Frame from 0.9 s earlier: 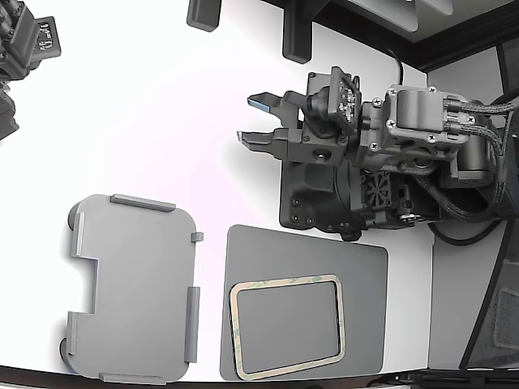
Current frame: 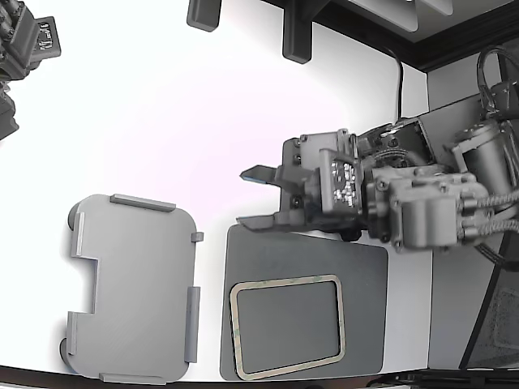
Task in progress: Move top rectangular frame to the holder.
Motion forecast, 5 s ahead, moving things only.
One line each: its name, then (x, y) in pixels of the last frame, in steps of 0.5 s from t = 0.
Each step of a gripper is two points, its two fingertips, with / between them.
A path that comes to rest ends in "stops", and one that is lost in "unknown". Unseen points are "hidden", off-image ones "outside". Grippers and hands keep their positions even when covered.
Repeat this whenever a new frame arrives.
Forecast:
beige rectangular frame: (288, 326) (288, 326) (288, 326) (288, 326) (288, 326) (288, 327) (286, 336) (258, 353) (183, 323) (142, 302) (138, 291)
right gripper: (240, 175)/(236, 220) (281, 255)/(283, 295) (278, 267)/(281, 302) (273, 264)/(277, 297) (270, 271)/(272, 294) (268, 278)/(270, 290) (271, 286)/(271, 292) (258, 297)/(255, 302) (217, 282)/(212, 281) (191, 266)/(185, 264) (188, 256)/(182, 253)

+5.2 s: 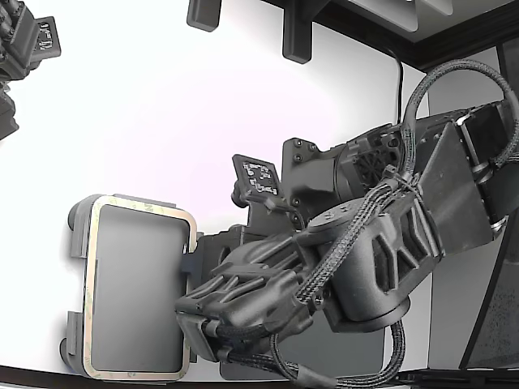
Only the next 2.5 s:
right gripper: (191, 253)/(184, 250) (193, 251)/(187, 249) (192, 253)/(184, 250) (198, 225)/(177, 228) (222, 131)/(204, 159) (257, 83)/(250, 121)

